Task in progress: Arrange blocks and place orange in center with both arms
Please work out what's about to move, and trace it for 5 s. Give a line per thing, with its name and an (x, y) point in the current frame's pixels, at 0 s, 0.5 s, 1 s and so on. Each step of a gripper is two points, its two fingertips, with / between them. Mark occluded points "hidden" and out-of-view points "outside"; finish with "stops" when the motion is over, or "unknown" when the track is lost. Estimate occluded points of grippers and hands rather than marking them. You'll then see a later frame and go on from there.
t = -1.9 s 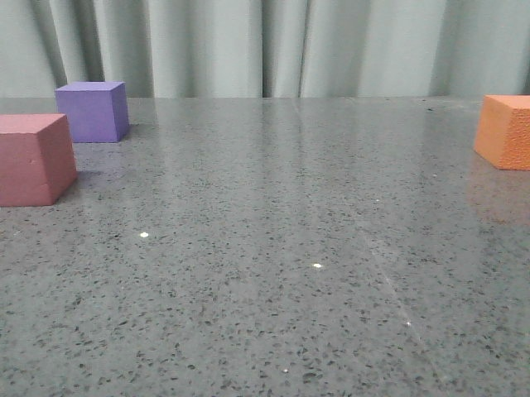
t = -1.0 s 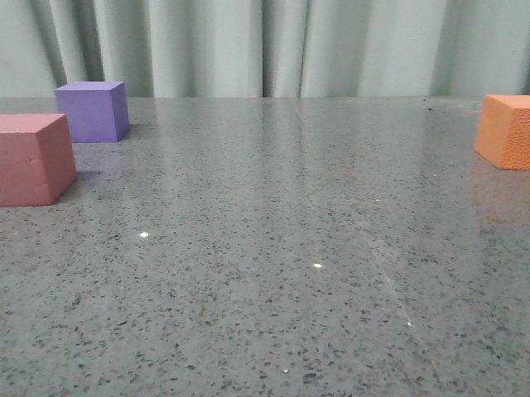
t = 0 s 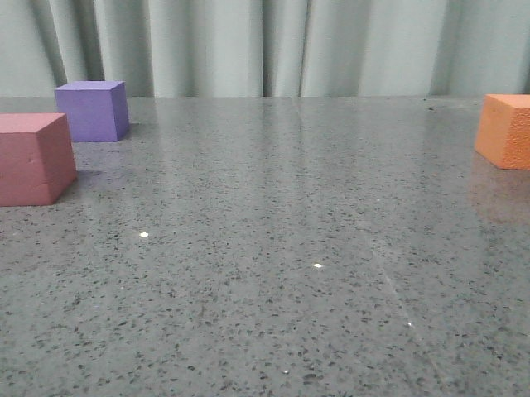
orange block: (516, 132) (516, 132) (516, 131) (515, 129) (515, 126) (463, 119) (333, 106) (249, 114) (239, 124) (234, 128) (234, 129)
robot's right gripper: outside (520, 13)/outside (495, 63)/outside (506, 74)/outside (494, 119)/outside (476, 84)/(524, 89) (302, 44)/(347, 58) (224, 99)/(269, 110) (221, 109)/(267, 118) (220, 85)/(276, 96) outside

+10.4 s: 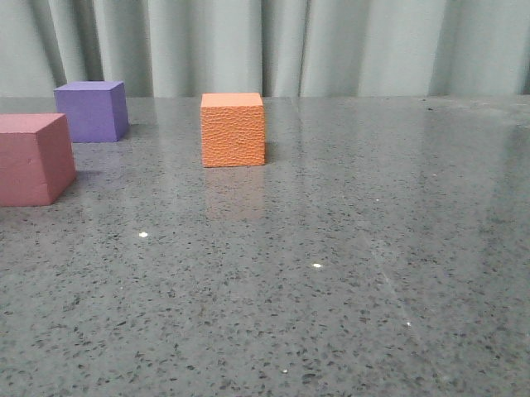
orange block: (234, 129) (234, 129) (234, 129) (234, 129) (234, 129) (235, 129) (225, 108) (147, 38) (49, 25) (49, 46) (52, 73)
robot's left gripper: outside outside outside (202, 42)/(268, 31) (202, 77)/(266, 71) (207, 116)/(270, 114) (221, 110)/(257, 108) outside (17, 3)/(62, 4) (22, 20)/(64, 20) (40, 55)/(79, 56)

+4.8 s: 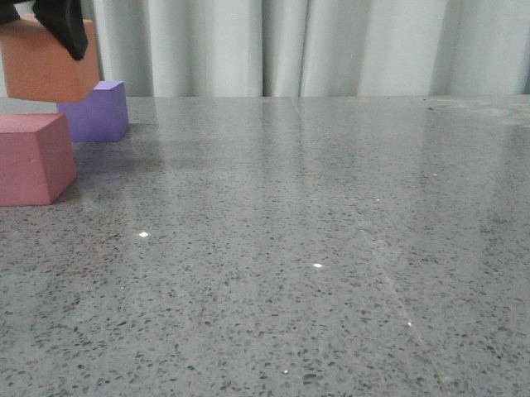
orange block: (50, 59) (56, 93) (60, 118) (63, 124) (62, 128) stops
robot's left gripper: (33, 41)/(73, 42) (44, 74)/(81, 76) (40, 110)/(77, 111) (49, 109)/(85, 109) (43, 111)/(93, 109) (25, 89)/(94, 86) outside outside outside outside outside

